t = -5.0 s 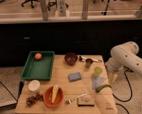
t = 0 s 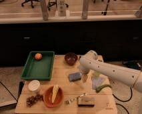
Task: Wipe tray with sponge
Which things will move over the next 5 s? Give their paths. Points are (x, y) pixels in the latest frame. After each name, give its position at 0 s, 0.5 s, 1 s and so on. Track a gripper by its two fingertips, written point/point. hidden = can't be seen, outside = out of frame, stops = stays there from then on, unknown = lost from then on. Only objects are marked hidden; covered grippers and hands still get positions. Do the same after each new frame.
blue sponge: (75, 77) (74, 76) (73, 75) (72, 73) (72, 72) (71, 71) (70, 70) (69, 69) (68, 68) (68, 67) (67, 66)
robot's right gripper: (83, 82)/(78, 69) (82, 82)/(77, 70) (81, 83)/(76, 70) (80, 83)/(75, 70) (79, 82)/(74, 71) (77, 81)/(74, 73) (76, 75)/(75, 74) (73, 72)/(73, 71) (71, 71)/(71, 69) (70, 68)/(69, 67) (68, 65)/(67, 64)

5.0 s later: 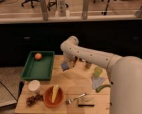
blue sponge: (67, 66) (65, 65) (64, 65) (63, 65) (61, 64) (60, 64) (59, 63) (57, 63) (56, 63) (55, 62) (53, 62)
robot's right gripper: (68, 65)/(67, 64) (65, 63)/(64, 61) (61, 61)/(60, 60) (58, 60)/(57, 58) (56, 59)/(55, 58) (55, 59)/(54, 58) (55, 59)/(54, 59) (55, 60)/(54, 59) stops

